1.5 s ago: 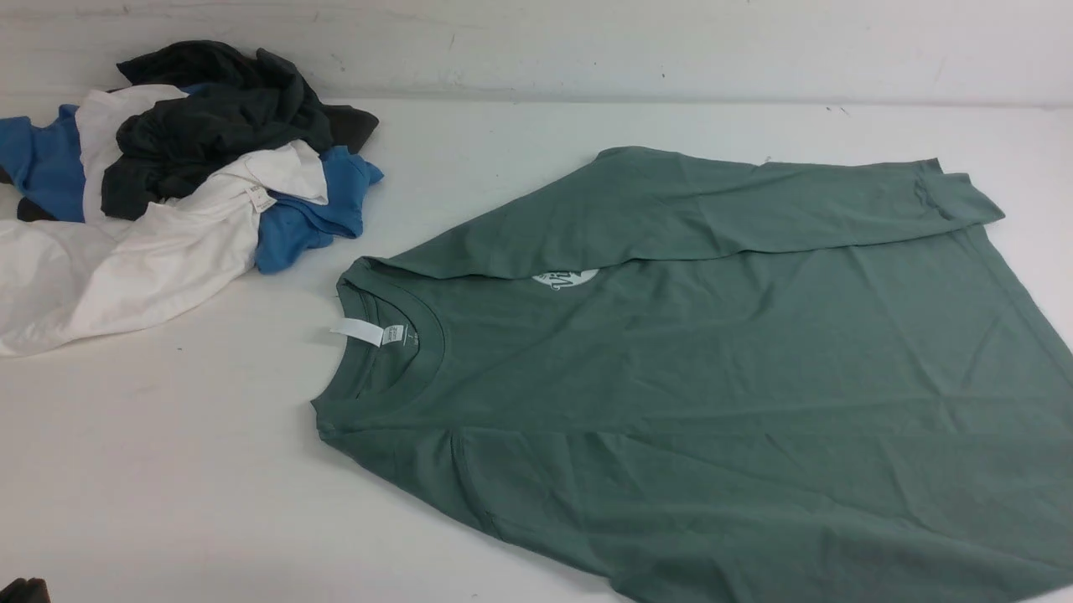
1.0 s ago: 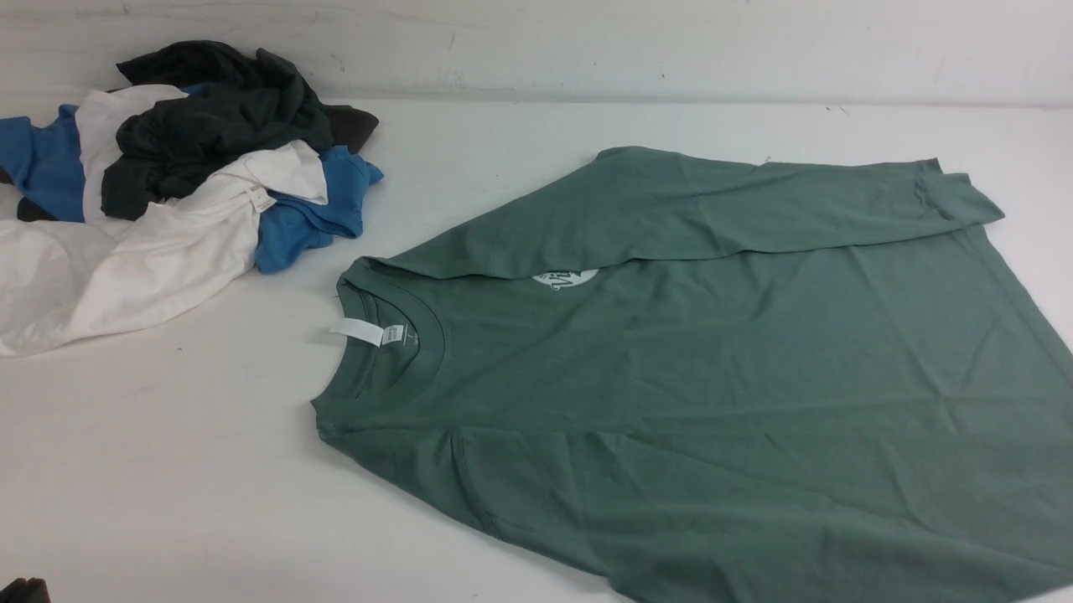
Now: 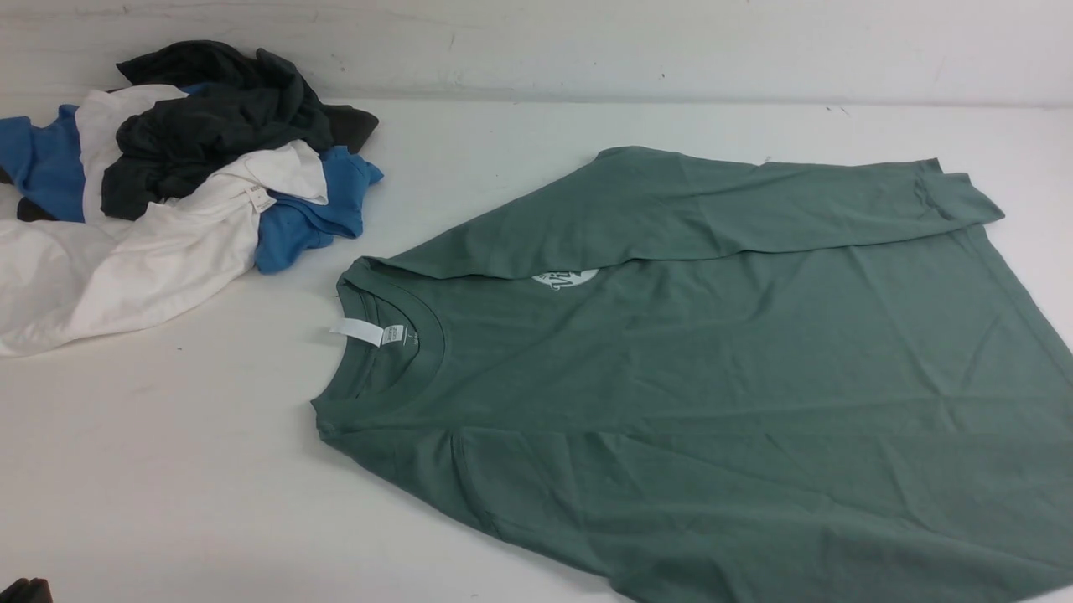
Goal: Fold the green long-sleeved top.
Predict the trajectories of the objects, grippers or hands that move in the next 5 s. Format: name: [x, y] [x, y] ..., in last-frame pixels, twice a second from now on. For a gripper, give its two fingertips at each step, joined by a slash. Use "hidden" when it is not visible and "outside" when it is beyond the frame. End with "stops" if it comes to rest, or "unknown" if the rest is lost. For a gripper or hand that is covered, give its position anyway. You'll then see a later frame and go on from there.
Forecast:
robot's right gripper: outside outside outside outside outside outside outside outside outside [983, 166]/[1020, 173] [993, 185]/[1023, 201]

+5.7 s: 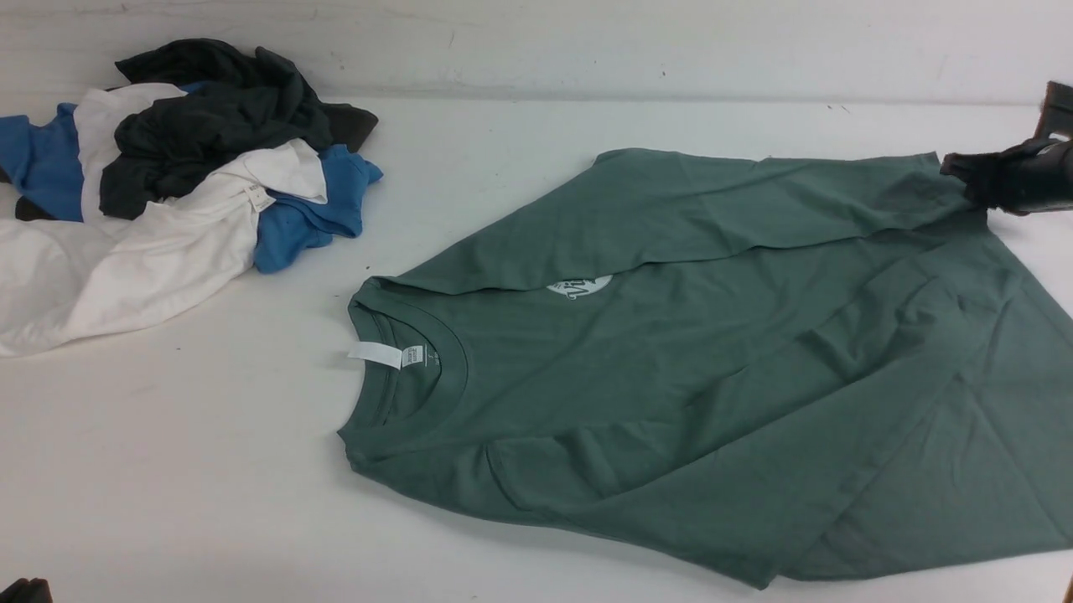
green long-sleeved top: [758, 368] [761, 367] [766, 372] [768, 375] [768, 375] [768, 375] [768, 375] [768, 375] [766, 376] [761, 379] [640, 408]
robot's left gripper: [39, 600]/[39, 600] [39, 600]/[39, 600] [39, 600]/[39, 600] [39, 600]/[39, 600] [121, 582]/[121, 582] [117, 470]/[117, 470] [336, 542]/[336, 542] [335, 492]/[361, 489] [361, 484]/[415, 476] [361, 472]/[366, 472] [163, 453]/[168, 452]
robot's right gripper: [973, 191]/[977, 191] [1053, 78]/[1057, 79] outside outside outside outside outside outside outside outside [1062, 588]/[1070, 590]

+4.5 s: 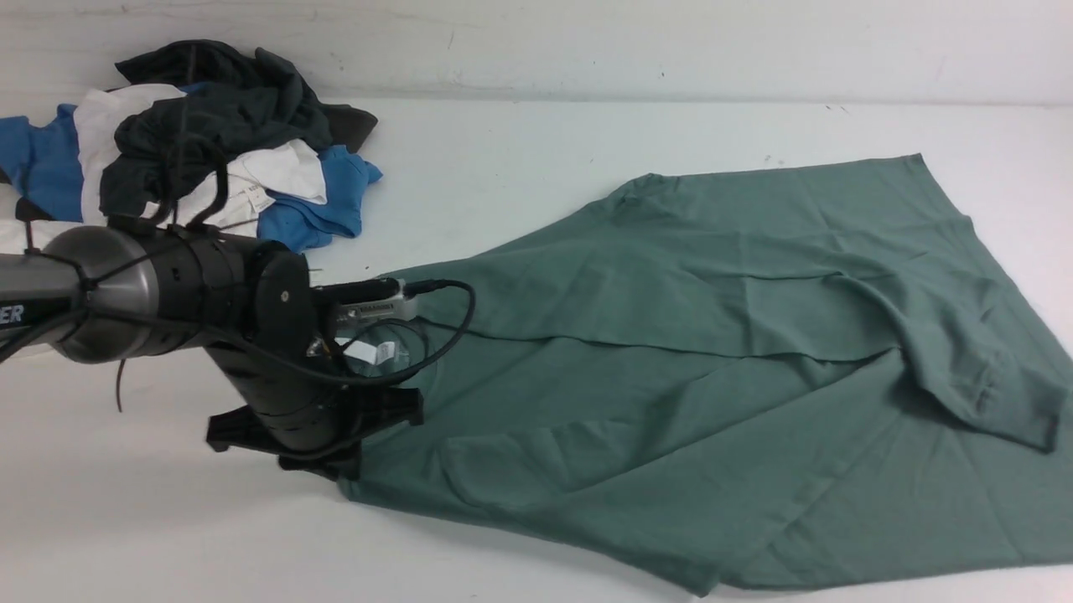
green long-sleeved top: [749, 382] [633, 410] [614, 414] [614, 414] [612, 418] [609, 423] [609, 426] [634, 413] [659, 400] [645, 391] [625, 381]
robot's left gripper: [349, 473]/[353, 473] [162, 453]/[167, 452] [156, 452]/[161, 451] [155, 454]/[160, 453] [153, 458]/[158, 457] [153, 458]/[158, 457] [138, 487]/[142, 487] [130, 496]/[135, 495] [209, 355]/[214, 354] [219, 381]/[223, 379] [211, 371]/[235, 362]
robot's right gripper: outside [1063, 601]/outside outside outside outside outside outside outside outside [973, 228]/[977, 229] [885, 199]/[913, 200]

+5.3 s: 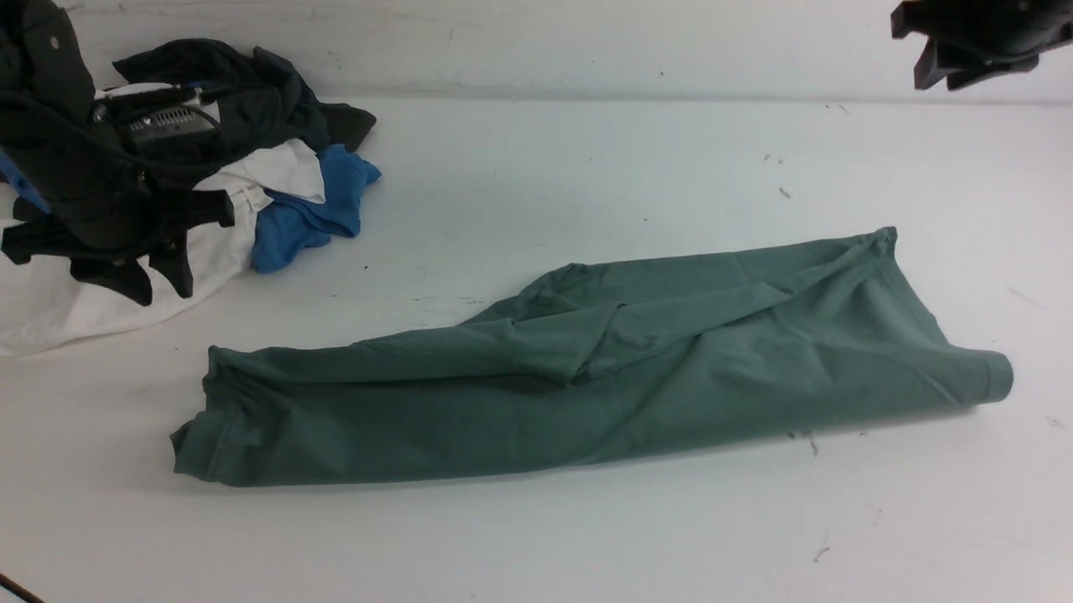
green long-sleeved top: [612, 375] [612, 377] [602, 362] [588, 341] [584, 340] [583, 342] [583, 342] [583, 342] [585, 342] [506, 347] [362, 351]
robot's left gripper: [157, 296]/[190, 290] [163, 258]/[163, 258] [167, 258]/[167, 258] [179, 259]/[179, 259] [177, 269]/[177, 269] [184, 270]/[184, 270] [182, 285]/[182, 285] [188, 390]/[218, 384] [201, 417]/[271, 398] [191, 403]/[200, 401] [43, 176]/[54, 172]
robot's right gripper: [916, 81]/[941, 82] [707, 424]/[707, 424] [650, 376]/[650, 376] [675, 142]/[675, 142] [968, 214]/[968, 214] [966, 373]/[966, 373] outside [1058, 323]/[1058, 323] [1046, 304]/[1046, 304] [1056, 316]/[1056, 317] [1048, 334]/[1048, 334]

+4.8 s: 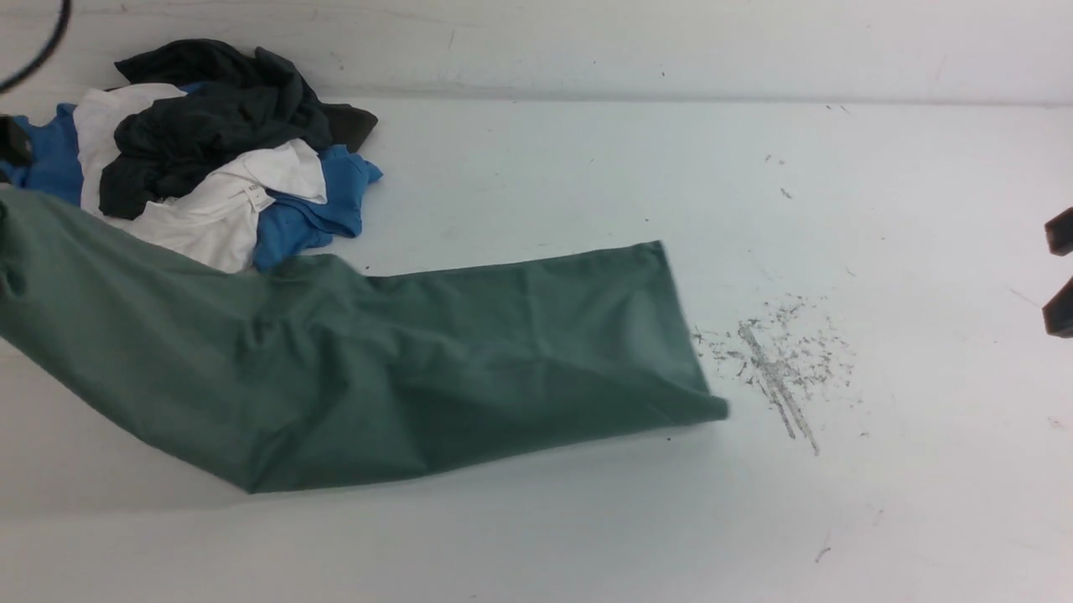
green long-sleeved top: [344, 353] [399, 345] [423, 370] [438, 372] [449, 368] stops
robot's left gripper: outside [387, 175]/[395, 172] [577, 298]/[593, 296] [539, 169]/[575, 161] [520, 73]/[520, 73] [507, 80]/[507, 80] [495, 81]/[495, 81] [503, 77]/[503, 77] [519, 188]/[519, 188] [275, 376]/[275, 376] [179, 414]/[179, 414]
robot's right gripper: [1056, 322]/[1056, 322] [1033, 377]/[1033, 377] [1032, 374]/[1033, 374] [1054, 358]/[1054, 358] outside outside outside outside outside stops

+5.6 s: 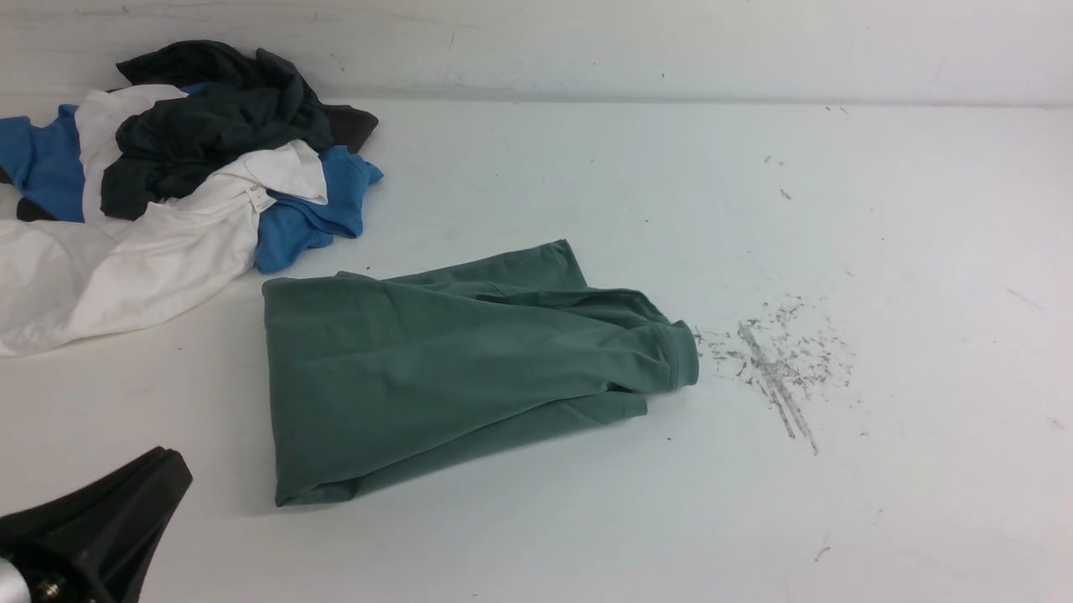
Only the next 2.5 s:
robot's left gripper: [184, 465]/[184, 465] [96, 474]/[96, 474] outside [13, 600]/[13, 600] stops

